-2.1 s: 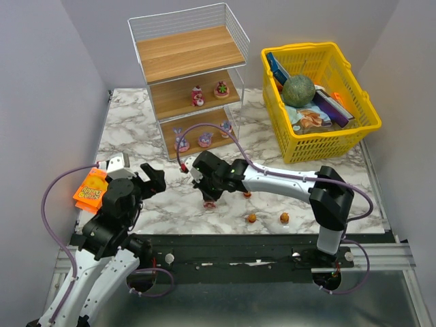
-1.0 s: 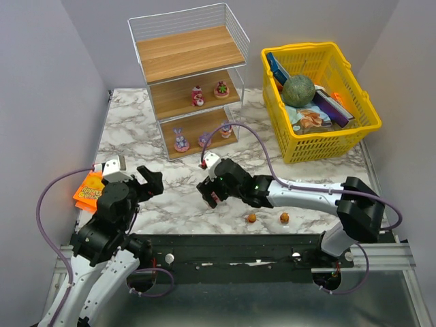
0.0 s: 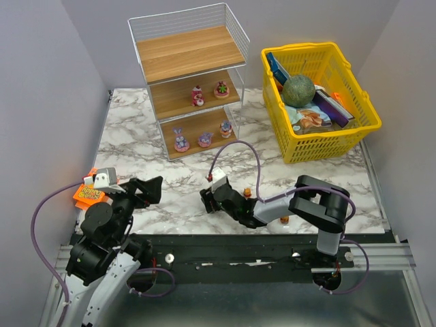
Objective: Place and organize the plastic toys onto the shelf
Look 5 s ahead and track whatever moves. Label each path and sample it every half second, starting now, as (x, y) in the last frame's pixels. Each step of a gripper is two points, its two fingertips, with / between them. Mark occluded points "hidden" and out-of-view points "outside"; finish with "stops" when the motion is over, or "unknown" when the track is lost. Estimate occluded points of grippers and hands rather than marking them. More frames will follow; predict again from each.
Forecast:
robot's left gripper: (139, 178)/(161, 175) (136, 178)/(158, 174) (127, 184)/(149, 173) (127, 185)/(149, 173) (126, 184)/(148, 173) stops
robot's right gripper: (201, 198)/(215, 189) (201, 193)/(214, 187) (171, 126)/(187, 122) (162, 110)/(178, 106) (159, 108)/(174, 103) (157, 107)/(172, 103) (158, 106)/(173, 103) (157, 105)/(175, 101) (157, 106)/(178, 101) (158, 104)/(181, 98) (164, 116)/(187, 109)

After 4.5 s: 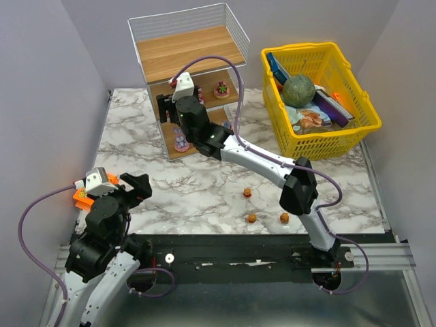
robot's left gripper: (124, 184)/(146, 173) (124, 184)/(145, 173) (131, 181)/(154, 173) (135, 180)/(158, 173) stops
robot's right gripper: (158, 104)/(181, 98) (167, 120)/(190, 112) (230, 178)/(251, 176) (242, 197)/(260, 198) (248, 204)/(262, 205) (244, 217)/(249, 216) (247, 222)/(247, 222) (260, 220)/(260, 220) (259, 220)/(259, 220) (251, 221)/(251, 221) (254, 217)/(254, 217)

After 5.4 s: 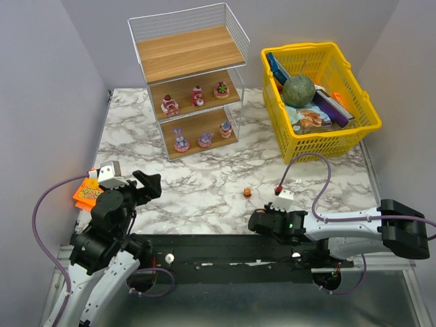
robot's right gripper: (262, 218)/(262, 218) (259, 217)/(274, 219) (257, 215)/(272, 217) (258, 211)/(269, 213) (260, 209)/(268, 210) (259, 204)/(267, 204) (239, 125)/(249, 125) (220, 62)/(230, 61) (219, 58)/(229, 55) (214, 55)/(224, 53) (214, 55)/(223, 53)

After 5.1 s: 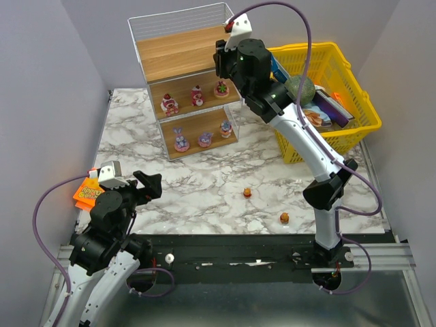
robot's right gripper: (214, 55)/(224, 53) (214, 54)/(224, 52) (215, 53)/(224, 52) (215, 52)/(224, 50) (216, 52)/(225, 50) (216, 51)/(225, 49) (214, 54)/(228, 51) (212, 56)/(231, 51) (223, 60)/(243, 53) (252, 132)/(272, 126) (242, 191)/(257, 184)

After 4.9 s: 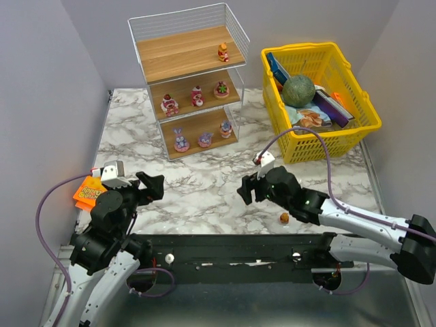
orange bear figurine: hidden (247, 193) (247, 193) (245, 192) (244, 192) (243, 191) (242, 190) hidden hidden hidden (231, 123)
robot's right gripper: (238, 187)/(254, 179) (255, 188)/(259, 188) (252, 192)/(253, 192) (248, 195)/(248, 195) (242, 196)/(242, 196) (242, 205)/(253, 202) (228, 194)/(246, 190) (230, 191)/(246, 188) (236, 190)/(243, 188) (233, 176)/(241, 174) (217, 108)/(227, 106)

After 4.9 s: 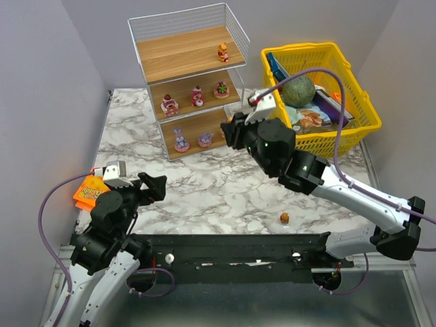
orange bear figurine: (231, 123) hidden hidden hidden hidden hidden hidden hidden hidden hidden (195, 62)
robot's right gripper: (222, 123)/(232, 121) (192, 76)/(203, 73) (192, 62)/(203, 59) (188, 67)/(198, 64) (189, 65)/(199, 62) (190, 63)/(200, 61) (189, 64)/(200, 62) (187, 66)/(200, 63) (180, 69)/(201, 63) (185, 74)/(206, 66) (199, 79)/(204, 77)

